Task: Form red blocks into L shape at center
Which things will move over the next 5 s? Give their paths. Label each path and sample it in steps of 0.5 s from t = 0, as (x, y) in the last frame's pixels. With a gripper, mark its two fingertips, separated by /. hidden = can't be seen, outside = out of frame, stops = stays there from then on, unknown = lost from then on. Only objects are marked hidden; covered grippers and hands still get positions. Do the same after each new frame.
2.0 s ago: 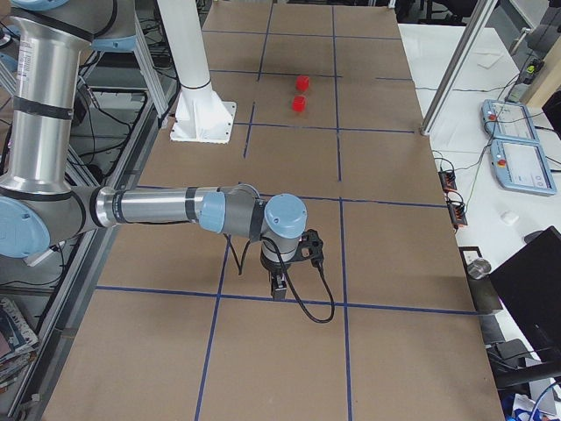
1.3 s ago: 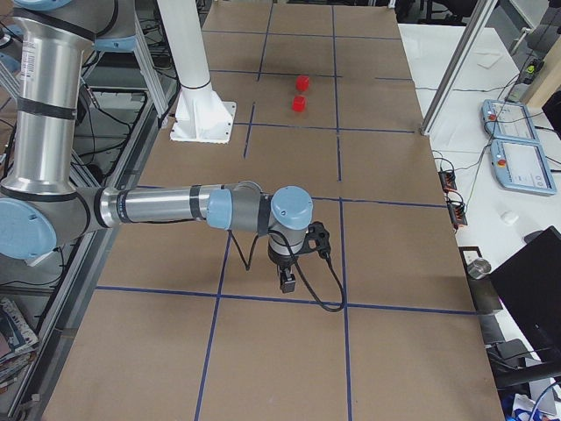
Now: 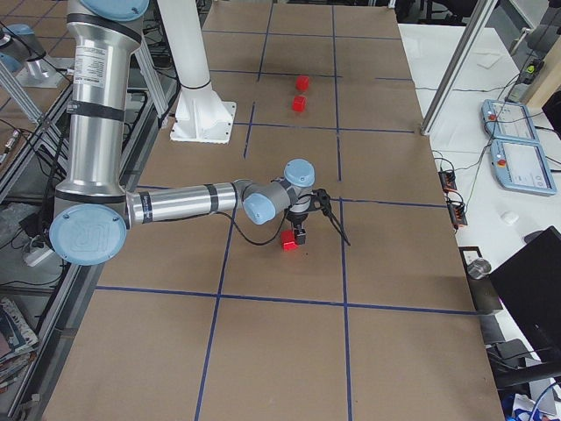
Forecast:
red cube block: (288, 240) (288, 242) (294, 219) (302, 185) (309, 151) (308, 129) (298, 118) (296, 122) stops
robot's right gripper: (290, 222)/(297, 244) (285, 232)/(291, 253) (287, 237)/(291, 249) (299, 202)/(303, 214) (308, 151)/(309, 160) (305, 125)/(304, 134) (297, 117)/(296, 125) (296, 121)/(294, 128) (295, 122)/(294, 130) (294, 120)/(292, 129) (299, 111)/(297, 124)

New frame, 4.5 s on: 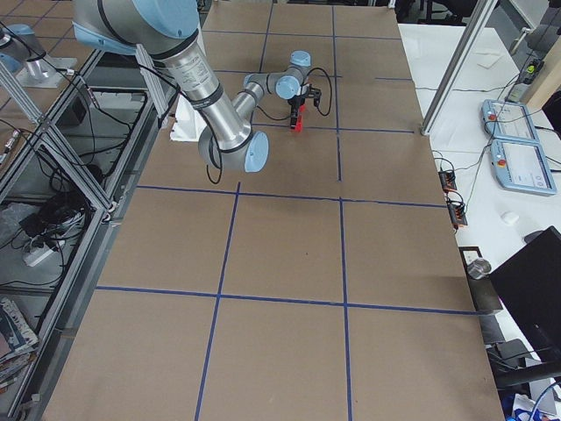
robot's left gripper: outside/(304, 6) outside/(304, 6) outside/(306, 6) outside/(315, 3) outside/(321, 1) (329, 7)/(320, 14) (324, 37)/(315, 42) (308, 73)/(300, 81) (300, 91)/(293, 101) (300, 96)/(295, 107) (302, 103)/(298, 113)
robot's right gripper: (294, 120)/(292, 129) (299, 111)/(297, 124) (317, 102)/(318, 117) (345, 135)/(350, 152) (344, 194)/(357, 215) (302, 244)/(312, 271) (283, 257)/(291, 286) stops

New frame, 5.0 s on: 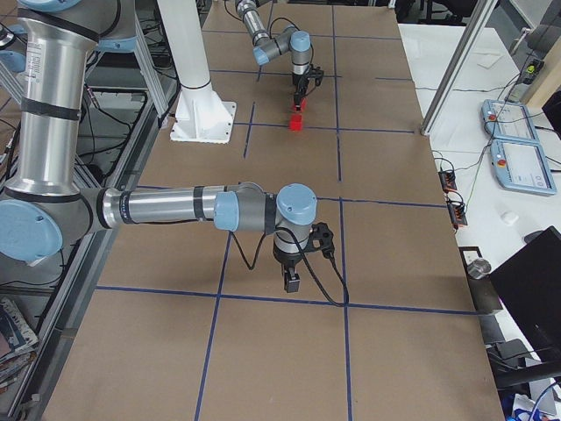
red cube block: (299, 103) (303, 103) (306, 103) (308, 108) (309, 117) (309, 123) stops
robot's left gripper: (302, 103)/(298, 113) (302, 107)/(300, 113) (310, 105)/(309, 112) (316, 113)/(316, 120) (315, 121)/(315, 128) (311, 125)/(310, 132) stops

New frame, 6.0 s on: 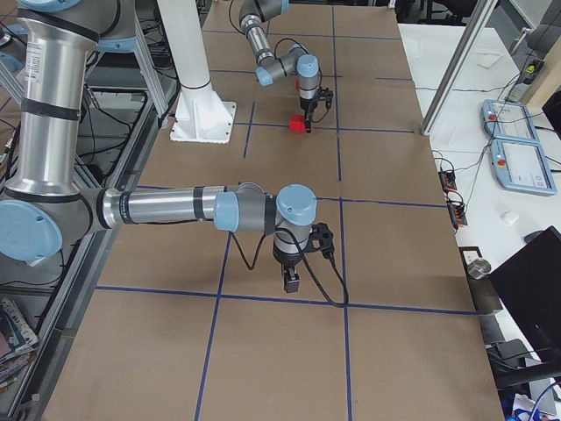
robot's left gripper: (310, 124)/(308, 134) (315, 116)/(312, 129) (320, 94)/(317, 104) (316, 75)/(310, 84) (312, 72)/(306, 81) (307, 77)/(302, 86) (303, 82)/(297, 91) (302, 86)/(297, 94) (303, 90)/(300, 96) (304, 92)/(308, 97) (302, 93)/(311, 96)

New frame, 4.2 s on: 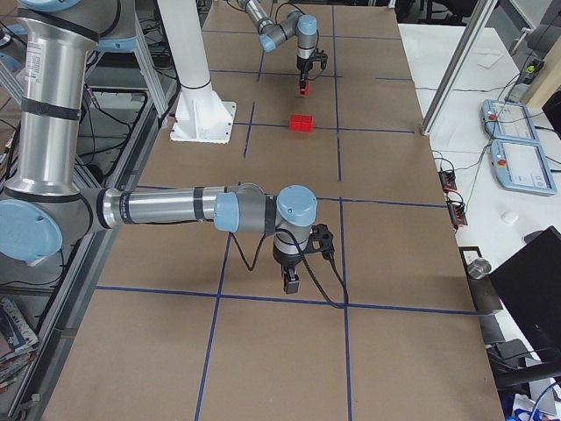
red cube block: (303, 88) (305, 89) (306, 92) (307, 100) (308, 106) (308, 110) (308, 113) stops
robot's left gripper: (303, 91)/(302, 97) (303, 93)/(310, 97) (301, 94)/(312, 96) (303, 103)/(314, 103) (300, 114)/(311, 114) (300, 118)/(311, 118) (301, 119)/(312, 120) stops

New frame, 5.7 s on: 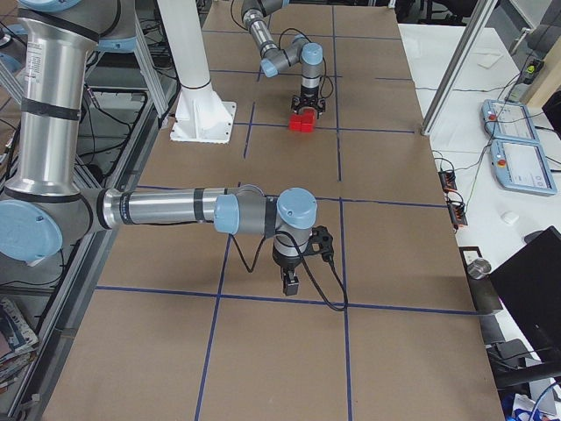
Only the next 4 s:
robot's left gripper: (296, 116)/(315, 118) (289, 90)/(307, 96) (296, 64)/(307, 72) (312, 38)/(314, 48) (324, 8)/(320, 18) outside outside stops

